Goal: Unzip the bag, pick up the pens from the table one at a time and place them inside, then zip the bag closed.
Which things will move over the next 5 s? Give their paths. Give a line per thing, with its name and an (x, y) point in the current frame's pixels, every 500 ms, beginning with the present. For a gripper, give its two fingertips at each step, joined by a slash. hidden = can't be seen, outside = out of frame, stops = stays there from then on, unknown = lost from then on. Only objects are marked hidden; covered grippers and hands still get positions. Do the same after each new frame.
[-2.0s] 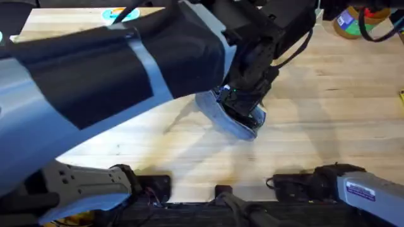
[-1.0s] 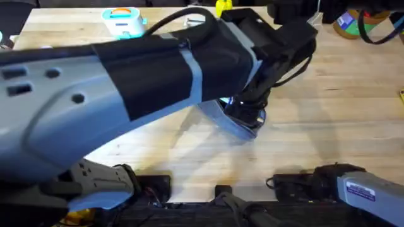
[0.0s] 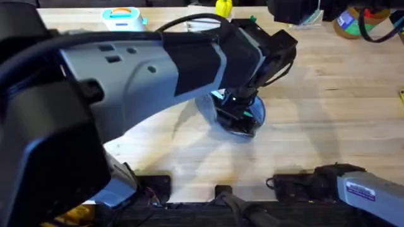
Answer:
robot's left gripper: (229, 116)/(235, 105) (229, 118)/(247, 94) (224, 71)/(258, 65) (206, 33)/(241, 42) (181, 23)/(211, 46) (169, 26)/(191, 54) (175, 41)/(179, 74) (186, 56)/(181, 84) (180, 57)/(176, 84) stops
robot's right gripper: outside outside outside (270, 13)/(299, 5) (294, 32)/(326, 31) (261, 68)/(292, 65) (221, 83)/(254, 80) (220, 94)/(246, 103) (205, 88)/(230, 98) (193, 82)/(217, 92) (189, 72)/(215, 80)

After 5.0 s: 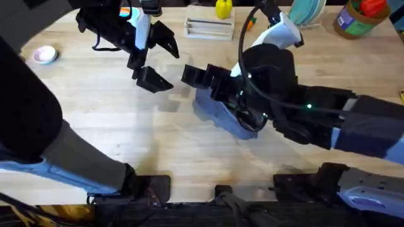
robot's left gripper: (180, 57)/(176, 84) (180, 57)/(176, 84) (180, 60)/(175, 87) (184, 72)/(180, 95) (187, 65)/(184, 89) (187, 65)/(184, 88) (187, 65)/(184, 88) (187, 65)/(184, 88) (194, 64)/(191, 88) (213, 69)/(206, 94) (217, 76)/(210, 99)
robot's right gripper: (189, 72)/(215, 80) (189, 69)/(217, 72) (204, 62)/(237, 60) (203, 64)/(236, 60) (188, 76)/(217, 72) (189, 76)/(212, 73) (194, 76)/(208, 74) (201, 75)/(201, 75) (205, 69)/(205, 69) stops

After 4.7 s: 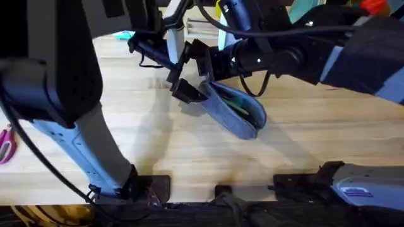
robot's left gripper: (217, 70)/(210, 95) (218, 76)/(212, 95) (216, 85)/(216, 85) (218, 86)/(218, 86) (216, 87)/(216, 87) (216, 87)/(216, 87) (220, 72)/(214, 96) (204, 62)/(198, 85) (180, 45)/(176, 70) (182, 48)/(178, 72) (182, 48)/(178, 72)
robot's right gripper: (205, 68)/(205, 68) (205, 68)/(205, 68) (220, 73)/(220, 73) (254, 88)/(254, 88) (275, 89)/(275, 89) (237, 79)/(267, 86) (232, 77)/(261, 85) (222, 80)/(249, 90) (218, 86)/(239, 93) (229, 89)/(232, 90) (229, 88)/(232, 89)

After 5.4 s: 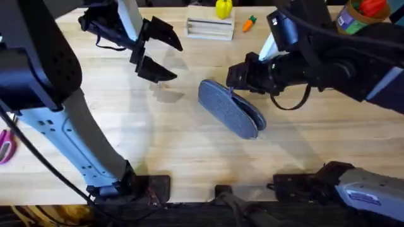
robot's left gripper: (182, 48)/(178, 72) (183, 48)/(178, 72) (206, 54)/(198, 79) (218, 70)/(206, 93) (217, 74)/(206, 96) (213, 86)/(212, 86) (211, 87)/(211, 87) (211, 87)/(211, 87) (212, 88)/(212, 88) (212, 88)/(212, 88) (218, 76)/(208, 97)
robot's right gripper: (231, 83)/(232, 84) (232, 83)/(232, 83) (235, 79)/(236, 79) (235, 79)/(236, 79) (235, 79)/(235, 79) (237, 83)/(237, 83) (254, 109)/(254, 109) (268, 122)/(269, 122) (267, 137)/(272, 138) (257, 103)/(288, 109) (268, 93)/(302, 97)

